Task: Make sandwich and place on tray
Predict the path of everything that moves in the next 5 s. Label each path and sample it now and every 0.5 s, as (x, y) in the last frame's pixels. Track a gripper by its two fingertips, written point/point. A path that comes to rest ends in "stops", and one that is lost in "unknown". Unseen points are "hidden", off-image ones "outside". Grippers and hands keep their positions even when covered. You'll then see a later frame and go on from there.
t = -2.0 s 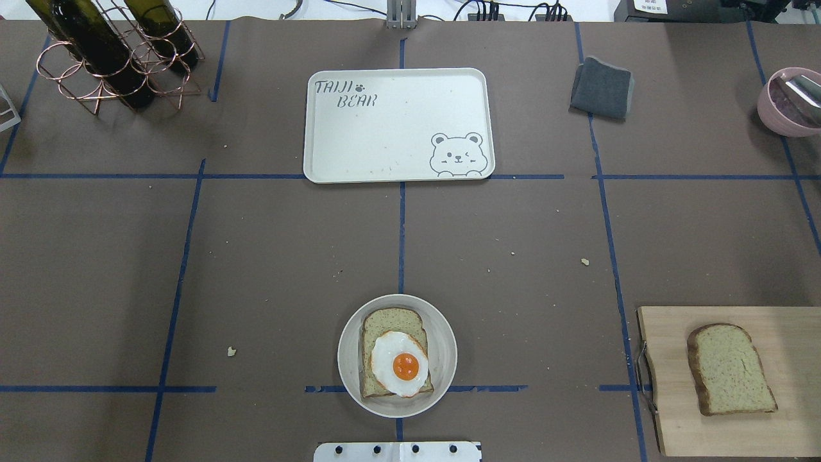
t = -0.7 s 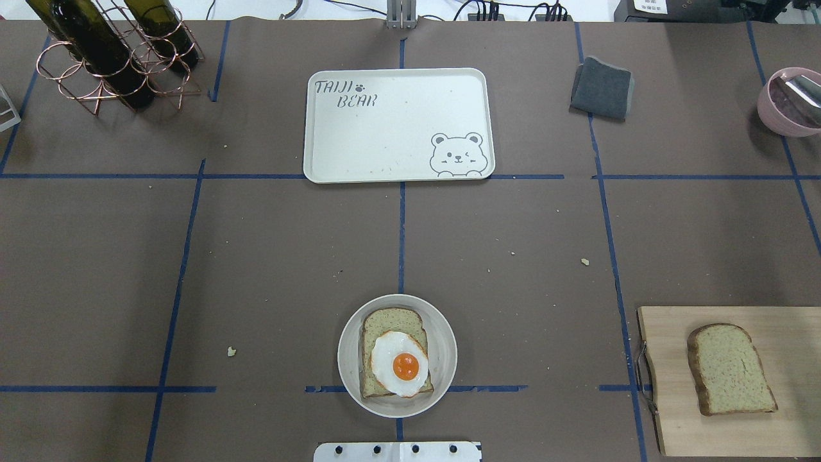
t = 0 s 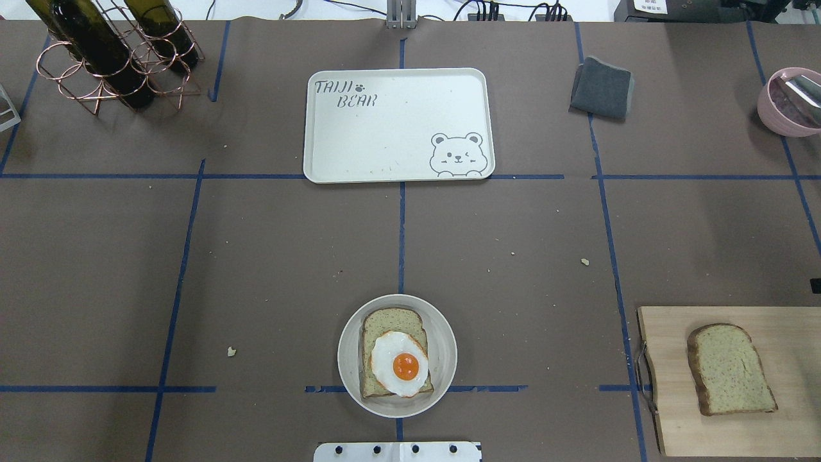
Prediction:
plain bread slice: (731, 370) (731, 370) (731, 370) (731, 370) (731, 370) (722, 369) (707, 368) (635, 360) (538, 351) (440, 342) (409, 343)
robot's right gripper: (812, 285)/outside (763, 324)/(804, 322) (736, 344)/(774, 343) (732, 352)/(763, 350) (737, 353)/(759, 352) (742, 354)/(747, 354) (727, 351)/(730, 350) (671, 337)/(673, 337) (550, 307)/(552, 307) (455, 316)/(458, 316) (427, 332)/(430, 332)

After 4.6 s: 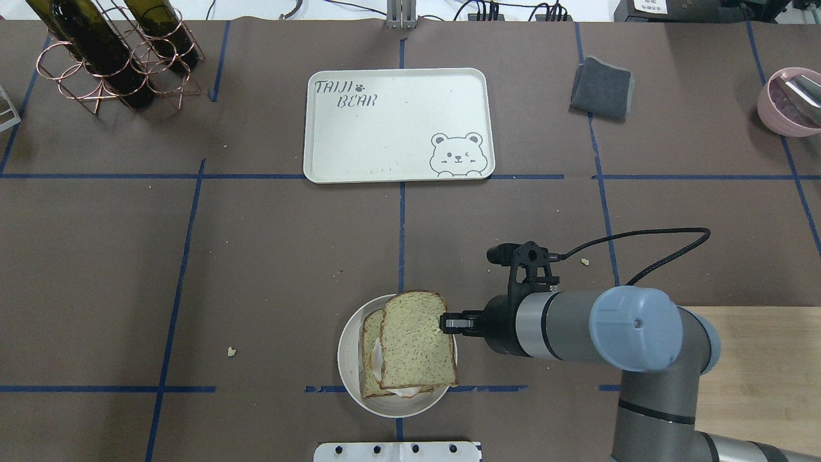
plain bread slice: (418, 340) (406, 344) (395, 348) stops
robot's left gripper: outside outside outside outside outside outside outside/(2, 185) (125, 224)/(162, 238) (229, 281)/(273, 284) (297, 316)/(328, 316) (321, 330)/(349, 331)
robot's right gripper: (442, 323)/(445, 323) (427, 333)/(430, 333) (418, 330)/(423, 330) (416, 310)/(449, 311) (472, 261)/(522, 261) (605, 216)/(653, 204) (794, 209)/outside outside outside outside outside

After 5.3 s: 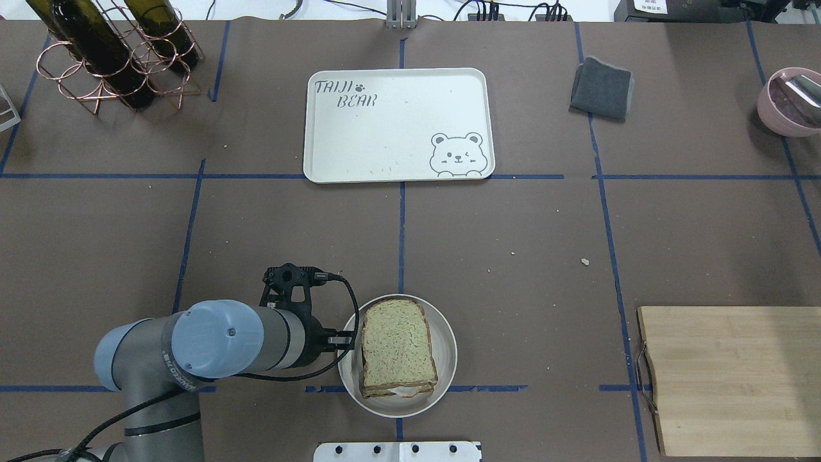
plain bread slice: (396, 346) (397, 347) (400, 347) (402, 261) (404, 176) (408, 107) (404, 107) stops
round white plate: (398, 355) (398, 356) (400, 356) (397, 271) (395, 186) (395, 116) stops
bread slice with egg: (395, 353) (396, 354) (398, 354) (395, 271) (392, 187) (392, 119) stops
fried egg: (399, 363) (399, 364) (401, 365) (399, 279) (397, 194) (397, 124) stops
robot's left gripper: (326, 339)/(351, 340) (332, 352)/(351, 353) (346, 357)/(348, 358) (344, 298)/(346, 298) (341, 174)/(343, 174) (346, 116)/(348, 116) (350, 113)/(354, 112) (303, 106)/(343, 110) (188, 104)/(237, 119) (32, 154)/(80, 161) outside

